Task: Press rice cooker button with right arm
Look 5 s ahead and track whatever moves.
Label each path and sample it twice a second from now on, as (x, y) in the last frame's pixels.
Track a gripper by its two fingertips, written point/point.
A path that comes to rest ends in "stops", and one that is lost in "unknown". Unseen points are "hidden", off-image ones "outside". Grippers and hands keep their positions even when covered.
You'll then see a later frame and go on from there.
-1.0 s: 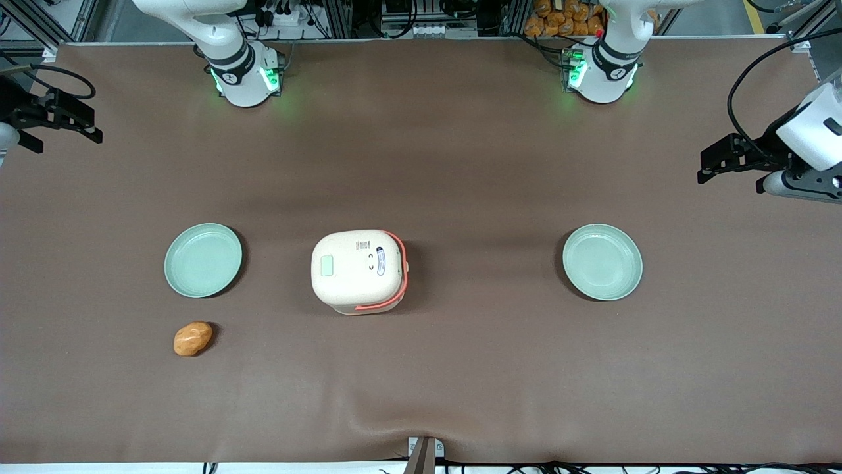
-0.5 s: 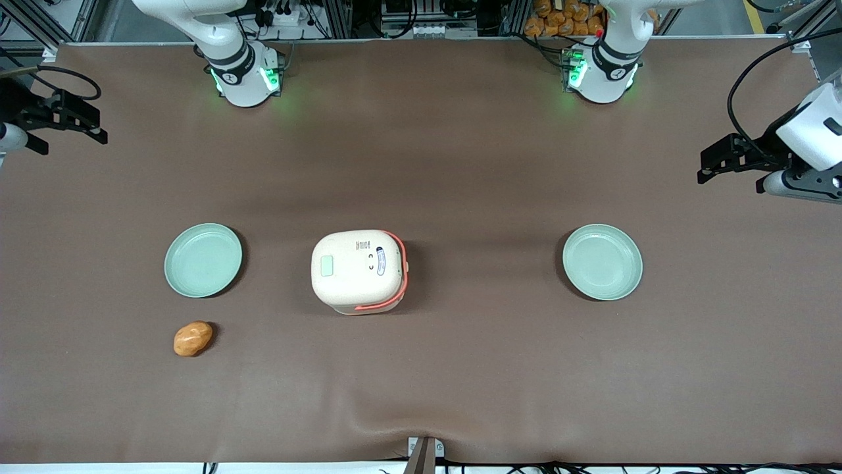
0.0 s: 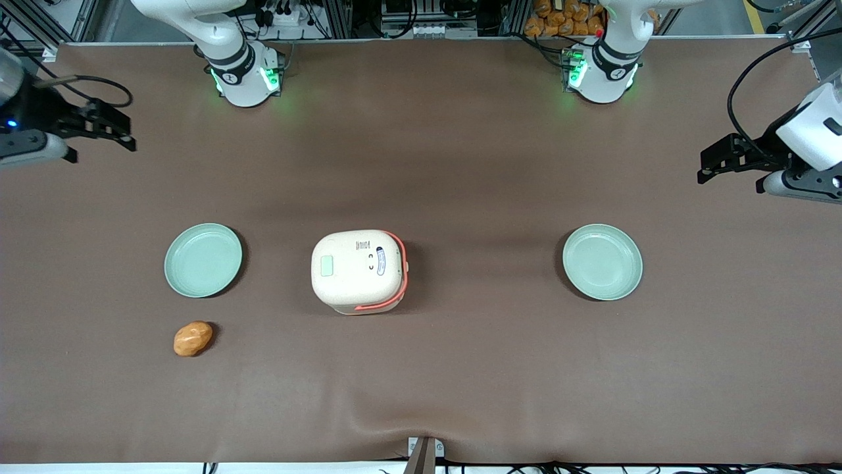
gripper: (80, 158)/(134, 147) (112, 165)/(163, 155) (211, 173)/(241, 169) (281, 211)/(281, 211) (301, 248)/(302, 248) (315, 262)/(316, 262) (324, 267)/(324, 267) (328, 272)/(328, 272) (326, 269)/(326, 269) (270, 234)/(284, 234) (111, 193)/(159, 190)

